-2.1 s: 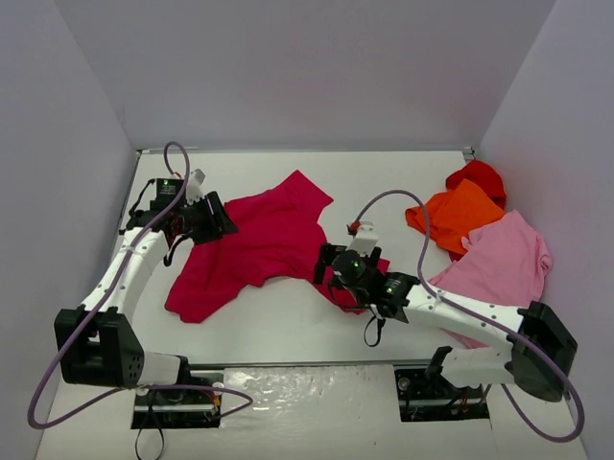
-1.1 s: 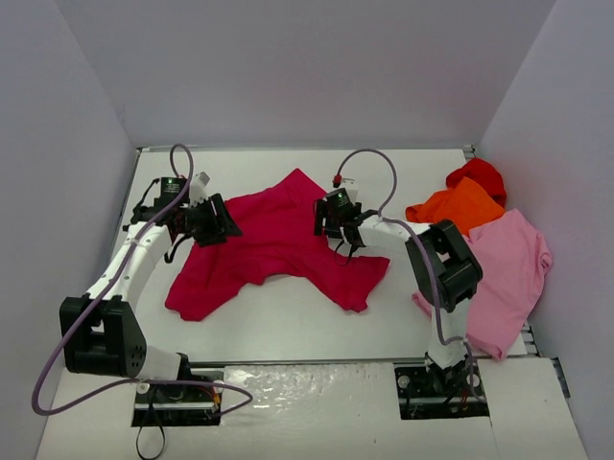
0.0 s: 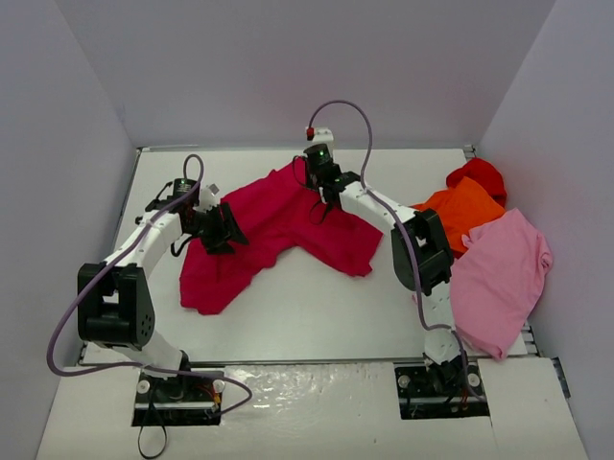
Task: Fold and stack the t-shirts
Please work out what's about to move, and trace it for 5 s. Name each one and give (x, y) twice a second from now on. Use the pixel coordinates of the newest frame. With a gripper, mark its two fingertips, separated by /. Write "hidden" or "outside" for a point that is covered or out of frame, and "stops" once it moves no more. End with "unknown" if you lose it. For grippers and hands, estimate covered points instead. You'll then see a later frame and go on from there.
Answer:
crimson t-shirt: (274, 230) (282, 211) (282, 210) (282, 210) (282, 210) (282, 210) (282, 210) (283, 208) (286, 208) stops
robot's left gripper: (237, 253)/(248, 246) (238, 253)/(248, 246) (248, 245)/(248, 245) (271, 256)/(271, 256) (248, 238)/(251, 238) (255, 260)/(257, 260) (260, 269)/(262, 269) (260, 272)/(262, 272) (262, 273)/(264, 273) (261, 264)/(263, 264) (241, 254)/(245, 254)
robot's right gripper: (313, 178)/(313, 178) (309, 188)/(338, 184) (298, 222)/(325, 219) (336, 232)/(366, 234) (354, 230)/(381, 236) (358, 219)/(384, 226) (368, 213)/(368, 213) (370, 171)/(370, 171) (358, 151)/(387, 157) (337, 196)/(363, 200) (315, 224)/(338, 227)

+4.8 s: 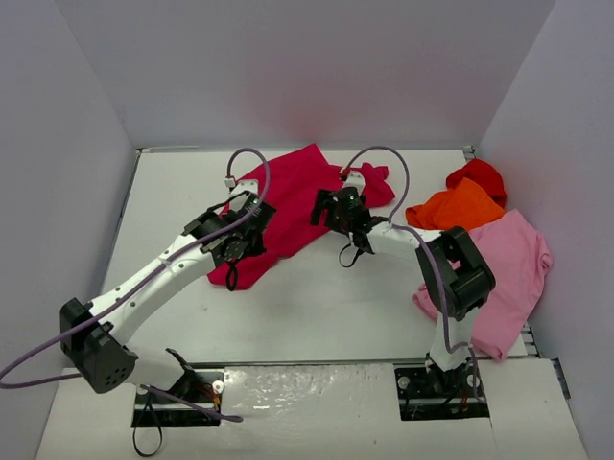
crimson t-shirt: (289, 209) (289, 210) (295, 218) (295, 226) (295, 233) (295, 239) (291, 235) (289, 229) (290, 234) (288, 233) (279, 231)
robot's left gripper: (249, 246)/(252, 246) (236, 259)/(239, 259) (234, 259)/(237, 259) (233, 261)/(237, 261) (238, 263)/(242, 263) (266, 278)/(266, 278) (275, 283)/(275, 283) (255, 267)/(255, 267) (305, 228)/(305, 228) (299, 224)/(299, 224) (275, 220)/(275, 220)
robot's right gripper: (313, 216)/(337, 219) (326, 223)/(329, 223) (320, 263)/(320, 263) (297, 295)/(327, 290) (354, 277)/(369, 279) (375, 224)/(376, 224) (365, 211)/(365, 211) (361, 205)/(361, 205) (361, 212)/(387, 221) (369, 216)/(396, 226) (365, 235)/(393, 244)

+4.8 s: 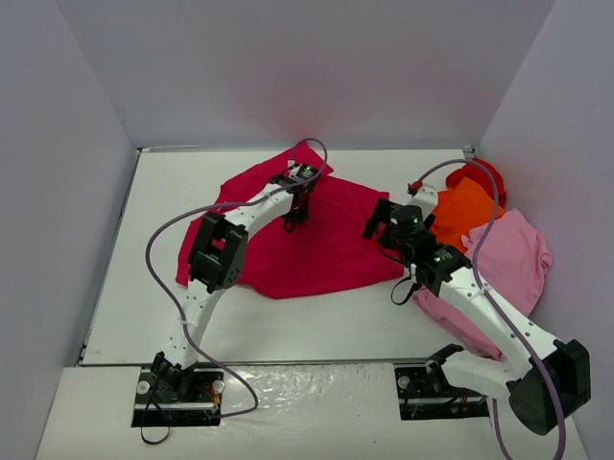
crimson t-shirt: (287, 232) (268, 230) (252, 228) (254, 227) (249, 225) (247, 222) (247, 221) (247, 221) (247, 222) (248, 225) (256, 232)
robot's left gripper: (294, 223)/(294, 223) (251, 218)/(251, 218) (256, 225)/(256, 225) (258, 230)/(263, 230) (254, 235)/(259, 235) (261, 251)/(267, 251) (258, 256)/(264, 256) stops
robot's right gripper: (367, 225)/(395, 234) (359, 263)/(386, 270) (343, 266)/(367, 270) (346, 262)/(346, 262) (337, 226)/(338, 226) (285, 210)/(311, 209) (301, 203)/(325, 204) (294, 194)/(312, 195) (301, 199)/(301, 199) (317, 211)/(317, 211) (349, 261)/(349, 261)

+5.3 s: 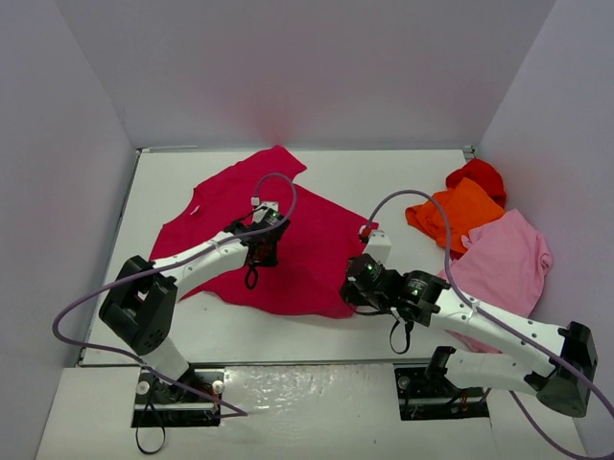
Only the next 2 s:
crimson t-shirt: (264, 242) (268, 251) (268, 251) (268, 251) (271, 255)
robot's right gripper: (342, 291)/(349, 291) (336, 280)/(358, 282) (358, 233)/(358, 233) (325, 225)/(325, 225) (336, 236)/(336, 236)

